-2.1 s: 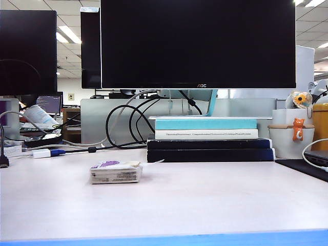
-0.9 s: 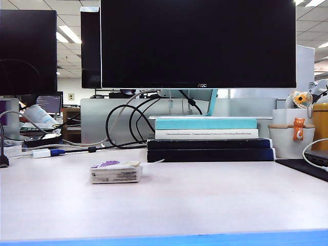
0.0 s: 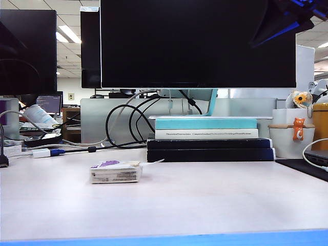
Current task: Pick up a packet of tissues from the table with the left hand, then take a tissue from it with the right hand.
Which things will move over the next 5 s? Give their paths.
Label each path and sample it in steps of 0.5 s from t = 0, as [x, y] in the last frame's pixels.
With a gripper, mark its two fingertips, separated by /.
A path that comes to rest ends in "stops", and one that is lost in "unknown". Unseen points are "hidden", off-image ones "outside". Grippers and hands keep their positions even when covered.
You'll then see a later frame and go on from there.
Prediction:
robot's left gripper: [23, 49]/[29, 52] [56, 89]/[60, 94] [74, 112]/[74, 117] [89, 133]/[89, 141] [92, 139]/[91, 146] [94, 146]/[92, 155] [101, 165]/[99, 178] [104, 166]/[101, 180] [110, 166]/[108, 178] [114, 171]/[113, 184] [114, 172]/[114, 181]
robot's right gripper: [253, 45]/[254, 45] [279, 56]/[280, 56] [266, 60]/[267, 61] [259, 81]/[260, 81] [259, 81]/[260, 82] [259, 83]/[260, 83] [256, 82]/[256, 83] [254, 88]/[254, 89] stops

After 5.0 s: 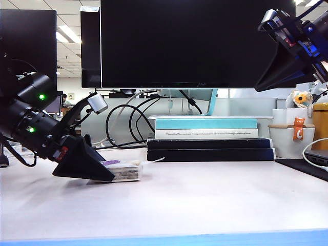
white and purple tissue packet: [117, 171] [117, 171] [117, 171] [118, 171] [118, 171] [128, 159] [146, 140] [168, 126] [179, 90] [192, 76] [200, 68]
folded beige tissue: [119, 164] [119, 164] [119, 164] [119, 164] [120, 164] [129, 153] [147, 134] [169, 118] [179, 82] hidden hidden
robot's left gripper: [114, 172]/[114, 181] [122, 139]/[123, 146] [114, 155]/[115, 167] [112, 168]/[113, 181] [113, 174]/[113, 182] [123, 166]/[123, 170] [126, 130]/[127, 134] [163, 125]/[166, 136] [170, 90]/[175, 100] [187, 79]/[193, 87] [188, 67]/[194, 73]
robot's right gripper: [253, 90]/[253, 91] [246, 83]/[247, 84] [244, 80]/[244, 81] [244, 80]/[244, 81] [244, 80]/[244, 81] [244, 80]/[244, 81] [237, 64]/[237, 65] [215, 33]/[216, 35] [217, 33]/[217, 35] [217, 35]/[217, 37] [217, 45]/[217, 47]

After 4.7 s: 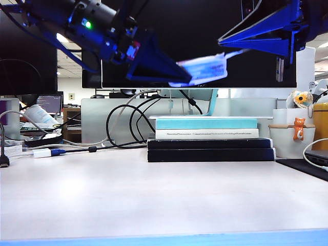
white and purple tissue packet: [198, 70] [201, 66] [205, 64] [206, 68] [200, 85] [199, 83] [202, 77] [204, 72] [205, 72] [203, 72] [206, 70]
robot's left gripper: [186, 73]/[193, 80] [189, 64]/[196, 69] [194, 62]/[202, 66] [192, 65]/[200, 69] [187, 77]/[194, 83] [185, 78]/[192, 84] [189, 69]/[196, 75] [194, 56]/[203, 61] [192, 66]/[200, 69] stops
robot's right gripper: [217, 41]/[217, 43] [217, 51]/[217, 53] [216, 51]/[216, 52] [214, 40]/[218, 62] [215, 39]/[219, 65] [221, 51]/[226, 74] [222, 56]/[227, 76] [222, 56]/[227, 76] [222, 56]/[227, 76] [220, 47]/[224, 69] [221, 51]/[225, 72]

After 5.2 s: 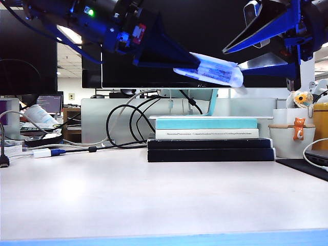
white and purple tissue packet: [208, 69] [208, 67] [210, 85] [214, 100] [210, 86] [206, 72] [206, 70] [205, 70] [204, 70] [208, 74] [210, 76]
folded beige tissue: hidden hidden [212, 78] [213, 92] [208, 79] [204, 65] [204, 63] [204, 62] [203, 62] [207, 65] [209, 67]
robot's left gripper: [193, 61]/[201, 65] [193, 61]/[202, 64] [183, 75]/[191, 78] [183, 77]/[193, 81] [182, 88]/[195, 95] [181, 76]/[196, 86] [191, 77]/[205, 85] [197, 73]/[206, 78] [197, 74]/[205, 78] [192, 85]/[200, 90] [191, 83]/[198, 88]
robot's right gripper: [221, 51]/[225, 72] [223, 62]/[223, 64] [230, 83]/[231, 84] [232, 85]/[232, 86] [224, 69]/[224, 71] [220, 58]/[221, 59] [220, 55]/[220, 57] [219, 53]/[220, 55] [219, 53]/[220, 54] [228, 59]/[228, 61] [229, 59]/[229, 61]

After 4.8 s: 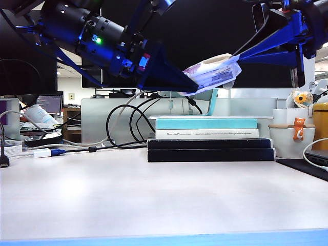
white and purple tissue packet: [210, 75] [211, 78] [212, 79] [209, 63] [200, 52] [199, 51] [199, 61] [200, 61] [198, 54] [202, 57] [208, 59]
folded beige tissue: [209, 66] [210, 69] [212, 70] [209, 55] [201, 43] [200, 42] [201, 52] [202, 52] [198, 44] [204, 48] [209, 51]
robot's left gripper: [190, 86]/[198, 90] [190, 86]/[197, 91] [188, 89]/[195, 94] [193, 69]/[209, 73] [200, 68]/[218, 70] [204, 67]/[213, 68] [201, 80]/[208, 83] [194, 84]/[202, 87] [192, 83]/[198, 85] [182, 99]/[188, 101] [185, 80]/[204, 87]
robot's right gripper: [229, 60]/[229, 61] [231, 65]/[231, 66] [232, 69]/[233, 71] [227, 52]/[228, 53] [216, 37]/[216, 39] [216, 37]/[216, 39] [219, 54]/[219, 55] [219, 54]/[220, 56] [215, 38]/[216, 39] [229, 44]/[229, 45] [230, 46]/[231, 48]

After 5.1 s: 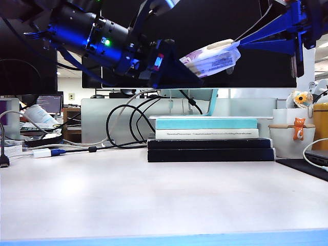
white and purple tissue packet: [209, 60] [202, 60] [199, 57] [199, 61] [197, 75] [179, 91] [156, 107] [143, 120] [137, 143] [134, 155] [131, 166]
folded beige tissue: [210, 51] [203, 49] [201, 47] [204, 51] [211, 63] [232, 92] [250, 120] [259, 153] [271, 168] [264, 163] [258, 158]
robot's left gripper: [185, 77]/[205, 84] [190, 62]/[211, 65] [206, 55]/[214, 55] [205, 63]/[213, 63] [202, 77]/[209, 78] [187, 92]/[194, 94] [161, 109]/[168, 112] [147, 116]/[156, 119] [133, 128]/[159, 134] [132, 124]/[160, 128] [133, 122]/[162, 124]
robot's right gripper: [230, 45]/[230, 46] [223, 41]/[224, 43] [219, 40]/[219, 41] [219, 45]/[219, 47] [227, 64]/[227, 65] [233, 70]/[233, 71] [259, 108]/[260, 108] [268, 144]/[269, 145] [264, 157]/[297, 171] [258, 147]/[286, 162] [251, 131]/[278, 146]

